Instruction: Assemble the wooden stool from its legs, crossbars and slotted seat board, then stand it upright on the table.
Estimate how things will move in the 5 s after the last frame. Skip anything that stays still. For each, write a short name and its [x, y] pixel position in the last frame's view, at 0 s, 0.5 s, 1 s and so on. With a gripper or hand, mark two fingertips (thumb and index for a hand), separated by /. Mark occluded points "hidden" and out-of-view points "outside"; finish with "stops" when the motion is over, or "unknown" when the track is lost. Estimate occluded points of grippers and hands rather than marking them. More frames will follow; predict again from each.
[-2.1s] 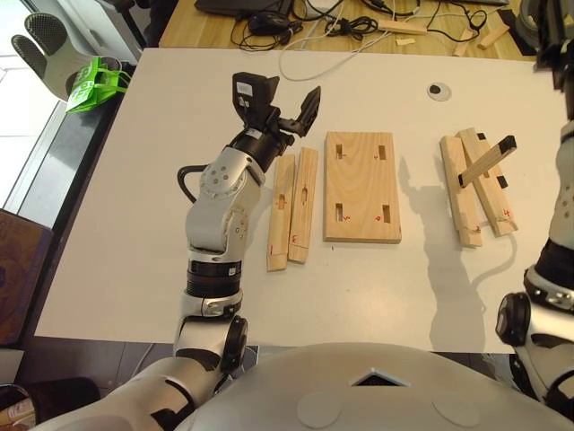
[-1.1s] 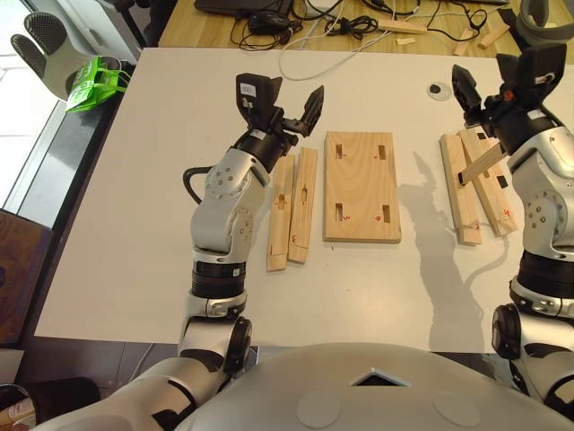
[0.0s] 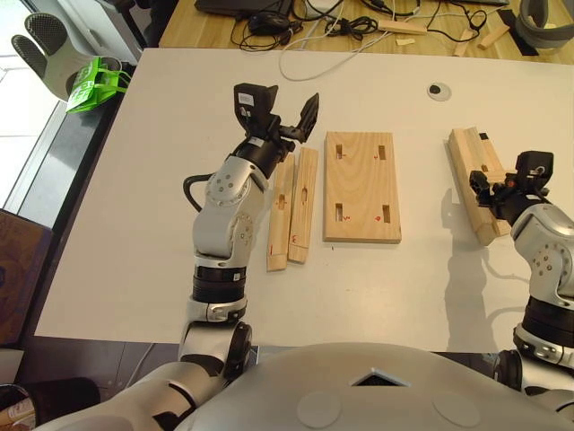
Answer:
wooden leg with attached crossbar: [476, 182] [476, 182] [476, 182] [481, 175] [484, 135] [449, 61] [391, 31] [382, 31] [373, 33] [360, 36] [346, 38]
wooden crossbar with black ends: [493, 161] [493, 161] [493, 161] [503, 162] [509, 163] hidden hidden hidden hidden hidden hidden
left gripper: [277, 85]/[317, 92] [275, 87]/[316, 94] [274, 88]/[315, 96] [276, 81]/[317, 88] [280, 54]/[322, 61] [290, 13]/[334, 24] [296, 1]/[340, 17] [297, 1]/[341, 7] [296, 0]/[336, 0] [288, 0]/[321, 0] [280, 0]/[306, 0]
right gripper: [473, 174]/[511, 174] [468, 193]/[505, 194] [464, 212]/[500, 214] [466, 206]/[491, 206] [470, 173]/[488, 172] [456, 106]/[471, 93] [422, 70]/[433, 42] [413, 69]/[423, 41] [407, 70]/[416, 42] [398, 73]/[406, 43] [390, 75]/[395, 43]

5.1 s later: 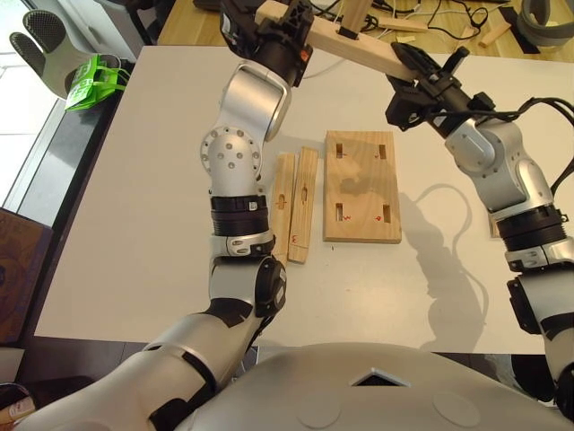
slotted wooden seat board: [361, 186] [361, 186] [361, 186] [361, 186] [361, 186] [361, 186] [350, 160] [340, 134] [339, 126] [335, 126] [329, 127]
wooden leg with attached crossbar: [343, 39] [336, 42] [328, 45] [314, 36] [296, 19] [283, 6] [291, 4] [298, 7] [300, 11] [299, 23] [297, 63]
wooden leg marked 1: [282, 211] [282, 211] [282, 211] [282, 211] [282, 211] [282, 211] [281, 211] [279, 210] [277, 210] [274, 212] [270, 214]
left gripper: [278, 0]/[303, 0] [279, 0]/[303, 0] [280, 0]/[303, 0] [268, 0]/[291, 0] [247, 0]/[271, 0] [232, 0]/[255, 0] [241, 0]/[265, 0] [252, 0]/[275, 0] [256, 0]/[279, 0] [258, 0]/[282, 0] [262, 13]/[286, 13]
right gripper: [388, 75]/[393, 43] [377, 102]/[383, 61] [366, 129]/[373, 79] [372, 172]/[378, 136] [389, 227]/[393, 219] [397, 267]/[399, 272] [365, 225]/[367, 227] [351, 159]/[353, 163] [368, 131]/[370, 135] [362, 164]/[363, 167] [361, 200]/[362, 204]

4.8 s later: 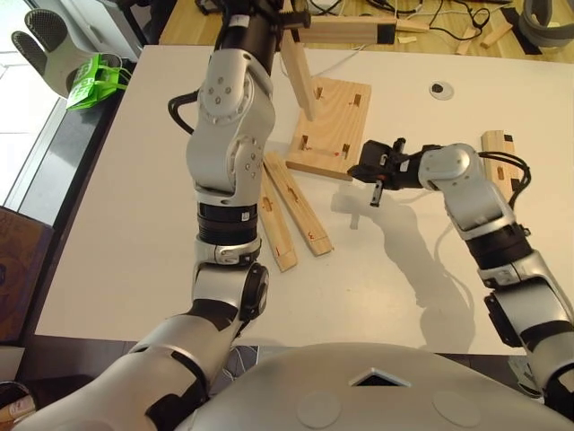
wooden leg with attached crossbar: [299, 40] [295, 98] [303, 101] [310, 96] [301, 95] [304, 105] stops
wooden leg marked 1: [270, 214] [270, 214] [270, 214] [270, 214] [270, 214] [270, 214] [270, 214] [270, 214] [270, 214] [269, 212] [264, 202]
left gripper: [263, 0]/[287, 0] [262, 32]/[284, 32] [277, 35]/[299, 34] [285, 31]/[307, 31] [272, 37]/[293, 36] [277, 57]/[299, 56] [239, 34]/[289, 33] [188, 30]/[270, 32] [213, 162]/[262, 175] [245, 212]/[286, 226] [245, 205]/[277, 214]
right gripper: [348, 171]/[349, 174] [380, 245]/[381, 248] [379, 245]/[380, 249] [381, 245]/[381, 249] [386, 245]/[386, 249] [393, 242]/[394, 245] [396, 238]/[397, 240] [399, 230]/[400, 233] [400, 203]/[401, 206] [389, 189]/[390, 192] [398, 156]/[398, 159]

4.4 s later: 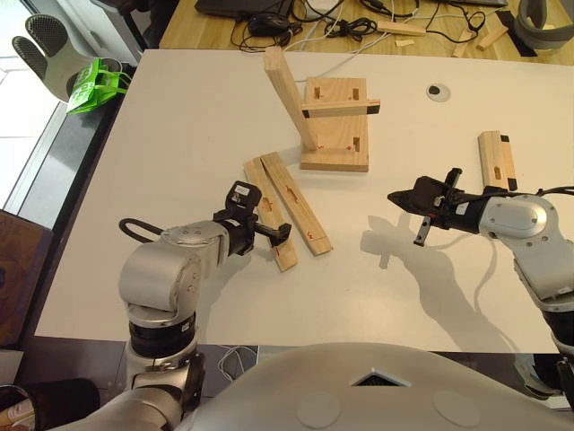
wooden leg marked 1: [270, 214] [265, 204] [260, 194] [239, 154] [215, 4] [255, 4] [292, 7] [294, 4] hidden [516, 67] [492, 74]
left gripper: [245, 214]/[288, 228] [245, 207]/[279, 216] [245, 200]/[269, 205] [228, 167]/[249, 168] [198, 0]/[242, 0] [251, 0]/[292, 0] [283, 0]/[328, 0] [289, 0]/[335, 0] [191, 0]/[272, 0] [154, 10]/[236, 17] [163, 18]/[237, 31]
right gripper: [387, 196]/[388, 198] [396, 163]/[396, 166] [405, 129]/[404, 133] [475, 0]/[493, 0] outside outside outside outside outside [560, 31]/[572, 36] [528, 37]/[544, 43]

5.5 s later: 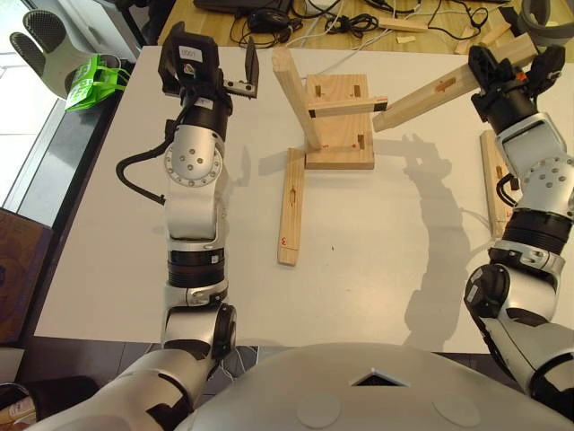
slotted wooden seat board: [340, 122] [342, 122] [345, 123] [348, 123] [351, 124] [354, 124] [356, 121] [358, 122] [358, 122] [358, 124] [372, 145]
wooden leg with attached crossbar: [309, 104] [317, 105] [326, 107] [333, 108] [333, 108] [333, 108] [344, 97] [337, 104] [337, 104] [337, 107] [378, 145]
wooden leg marked 1: [453, 84] [442, 85] [432, 85] [423, 86] [420, 91] [418, 95] [427, 95] [424, 92] [424, 92] [424, 93] [457, 108]
left gripper: [178, 22]/[251, 36] [178, 20]/[251, 34] [178, 18]/[251, 31] [178, 16]/[251, 29] [178, 12]/[252, 25] [178, 9]/[252, 22] [178, 7]/[252, 21] [189, 12]/[262, 26] [201, 18]/[272, 34] [204, 15]/[275, 31] [213, 16]/[284, 33]
right gripper: [474, 48]/[494, 54] [458, 49]/[478, 55] [441, 50]/[463, 56] [427, 51]/[450, 58] [422, 56]/[446, 61] [418, 61]/[442, 65] [422, 75]/[446, 79] [430, 24]/[495, 20] [359, 0]/[417, 0] [371, 83]/[396, 82] [403, 110]/[413, 104]
human hand: outside outside outside [141, 22]/[145, 37] [149, 23]/[151, 37] [157, 23]/[157, 37] outside outside outside outside outside

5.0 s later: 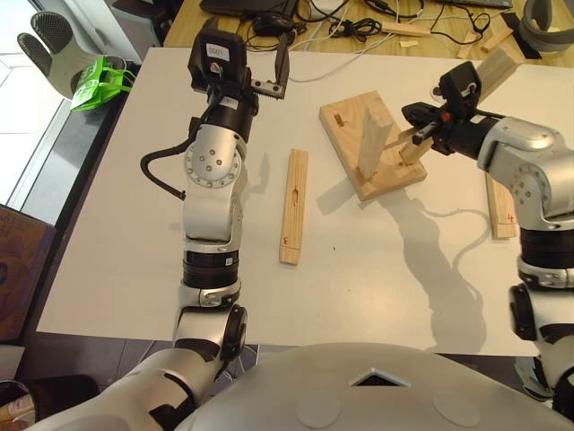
slotted wooden seat board: [372, 145] [368, 163] [368, 163] [368, 163] [368, 163] [367, 163] [365, 163] [367, 163] [345, 190] [339, 198] [339, 199]
wooden leg with attached crossbar: [378, 145] [388, 166] [388, 166] [388, 166] [388, 166] [388, 165] [388, 162] [391, 166] [378, 207] [373, 215] [372, 217]
wooden leg marked 1: [457, 108] [460, 122] [459, 121] [458, 121] [458, 121] [458, 122] [458, 123] [461, 127] [434, 145] [432, 154] [433, 156]
left gripper: [213, 16]/[284, 33] [217, 20]/[287, 35] [222, 22]/[292, 37] [256, 4]/[335, 41] [301, 28]/[366, 66] [339, 95]/[384, 141] [348, 85]/[394, 136] [342, 78]/[390, 126] [335, 75]/[385, 120] [326, 65]/[379, 106] [321, 55]/[376, 96]
right gripper: [403, 110]/[413, 104] [414, 135]/[423, 128] [447, 142]/[457, 133] [449, 145]/[465, 145] [433, 147]/[451, 149] [417, 137]/[435, 140] [406, 136]/[422, 136] [413, 148]/[427, 151] [395, 182]/[413, 173] [388, 193]/[414, 185] [406, 173]/[425, 159]

